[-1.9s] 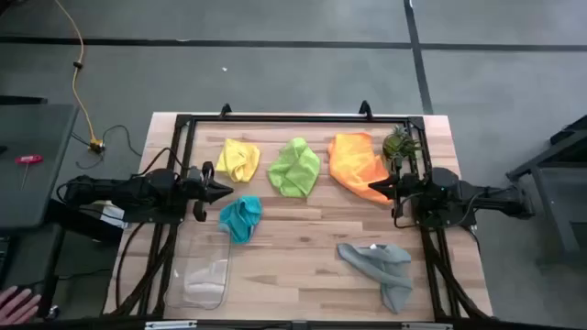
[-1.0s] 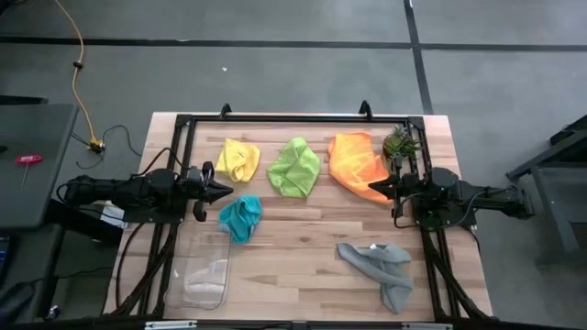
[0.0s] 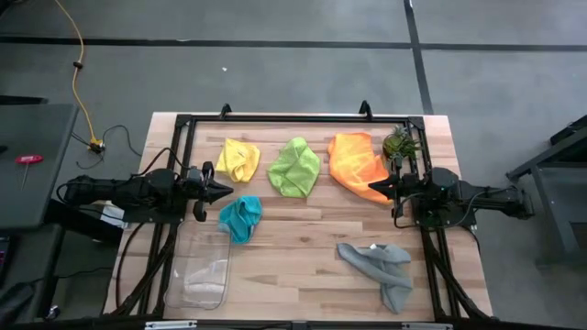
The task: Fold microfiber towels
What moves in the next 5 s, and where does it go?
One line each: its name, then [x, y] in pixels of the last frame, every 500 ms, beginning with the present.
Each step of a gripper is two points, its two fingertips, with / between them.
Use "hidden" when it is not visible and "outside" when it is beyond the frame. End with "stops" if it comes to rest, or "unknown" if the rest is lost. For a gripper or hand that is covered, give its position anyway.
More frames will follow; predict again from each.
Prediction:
robot's left gripper: [233, 192]/[233, 192] [233, 192]/[233, 192] [233, 192]/[233, 192] [233, 192]/[233, 192] [233, 192]/[233, 192] [233, 192]/[233, 192] [233, 192]/[233, 192] [233, 192]/[233, 192] [223, 179]/[223, 179] [225, 161]/[225, 161] [237, 159]/[237, 159]
robot's right gripper: [368, 185]/[368, 185] [368, 185]/[368, 185] [368, 185]/[368, 185] [368, 185]/[368, 185] [368, 185]/[368, 185] [368, 185]/[368, 185] [368, 185]/[368, 185] [395, 152]/[395, 152] [376, 145]/[376, 145] [341, 132]/[341, 132] [296, 165]/[300, 159]

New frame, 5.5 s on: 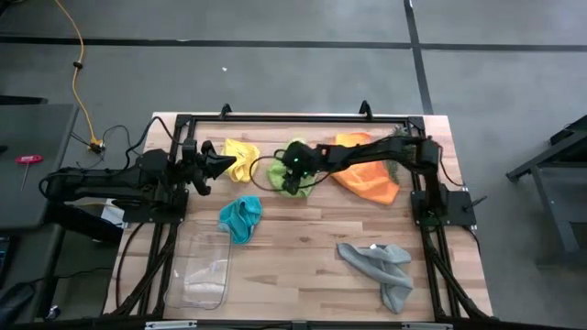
green microfiber towel: [294, 169] [294, 169] [294, 169] [295, 170] [297, 176] [301, 179] [303, 184] stops
robot's right gripper: [283, 179]/[287, 170] [288, 182]/[290, 173] [289, 176]/[289, 176] [290, 176]/[291, 175] [295, 187]/[295, 185] [311, 192]/[311, 190] [312, 205]/[314, 197] [313, 204]/[312, 195] [307, 206]/[307, 197] [313, 205]/[312, 196] [312, 200]/[312, 198]

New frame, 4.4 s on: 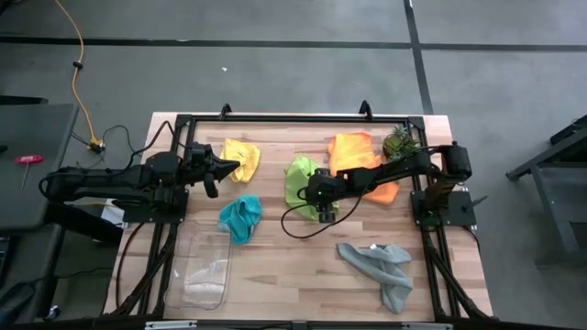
green microfiber towel: [305, 188] [305, 188] [305, 187] [304, 186] [304, 186] [304, 186] [304, 186] [304, 186] [304, 184] [310, 159] [307, 145]
robot's left gripper: [241, 164]/[241, 164] [241, 164]/[241, 164] [241, 164]/[241, 164] [252, 168]/[252, 168] [286, 183]/[287, 191] [300, 195]/[300, 207] [301, 200]/[300, 210] [301, 206]/[301, 207] [295, 194]/[295, 194] [280, 140]/[280, 140] [261, 110]/[261, 110]
robot's right gripper: [313, 205]/[312, 196] [312, 201]/[312, 197] [308, 193]/[308, 193] [312, 174]/[312, 174] [312, 175]/[312, 175] [312, 174]/[312, 174] [312, 174]/[312, 174] [312, 174]/[312, 174] [318, 170]/[318, 170] [334, 135]/[334, 135] [337, 110]/[337, 110]

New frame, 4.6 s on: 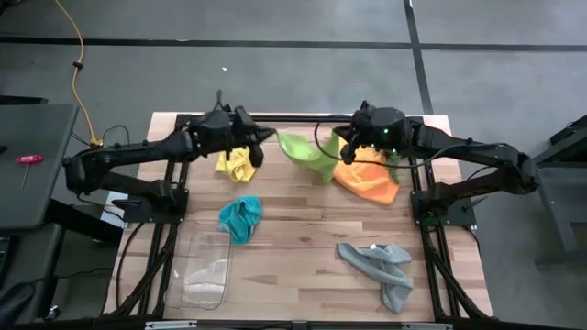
green microfiber towel: [311, 153] [306, 143] [300, 133] [297, 128] [299, 157] [301, 175] [301, 188] [302, 187] [303, 183] stops
robot's left gripper: [275, 130]/[275, 130] [258, 105]/[258, 105] [247, 97]/[247, 97] [247, 104]/[247, 104] [255, 152]/[255, 152] [251, 195]/[251, 195] [252, 217]/[252, 217] [258, 199]/[258, 199] [257, 175]/[257, 175] [260, 175]/[260, 175] [258, 166]/[259, 167]
robot's right gripper: [334, 129]/[334, 129] [339, 107]/[339, 107] [340, 111]/[340, 111] [338, 111]/[338, 111] [336, 153]/[336, 153] [336, 186]/[336, 186] [338, 212]/[338, 212] [336, 198]/[336, 198] [340, 170]/[340, 170] stops

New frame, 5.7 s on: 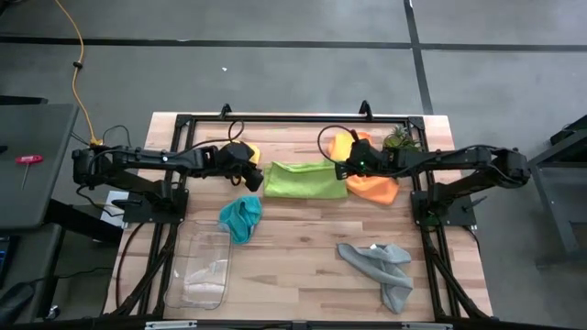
robot's left gripper: [257, 166]/[262, 171] [267, 158]/[271, 163] [274, 156]/[277, 162] [275, 154]/[278, 161] [275, 150]/[278, 161] [277, 160]/[278, 171] [277, 163]/[277, 165] [272, 161]/[272, 161] [264, 166]/[264, 166] stops
robot's right gripper: [342, 165]/[343, 165] [337, 162]/[347, 158] [335, 161]/[345, 156] [335, 160]/[345, 156] [335, 160]/[345, 156] [336, 159]/[346, 155] [336, 159]/[346, 155] [336, 158]/[347, 154] [335, 162]/[346, 158] [336, 179]/[343, 169] [340, 177]/[342, 169]

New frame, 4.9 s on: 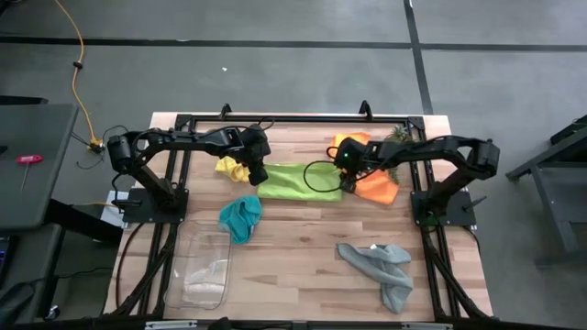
robot's left gripper: [263, 166]/[263, 166] [263, 166]/[263, 166] [263, 166]/[263, 166] [254, 172]/[254, 172] [257, 160]/[257, 160] [258, 158]/[258, 159] [255, 153]/[258, 160] [264, 148]/[267, 155] [268, 169]/[268, 169] [269, 184]/[269, 184] [266, 193]/[266, 193]
robot's right gripper: [339, 177]/[342, 168] [338, 174]/[339, 169] [339, 173]/[339, 173] [336, 169]/[336, 169] [336, 165]/[336, 165] [337, 165]/[337, 165] [336, 166]/[338, 161] [317, 175]/[322, 166] [318, 179]/[318, 179] [320, 184]/[320, 184] [321, 201]/[321, 201]

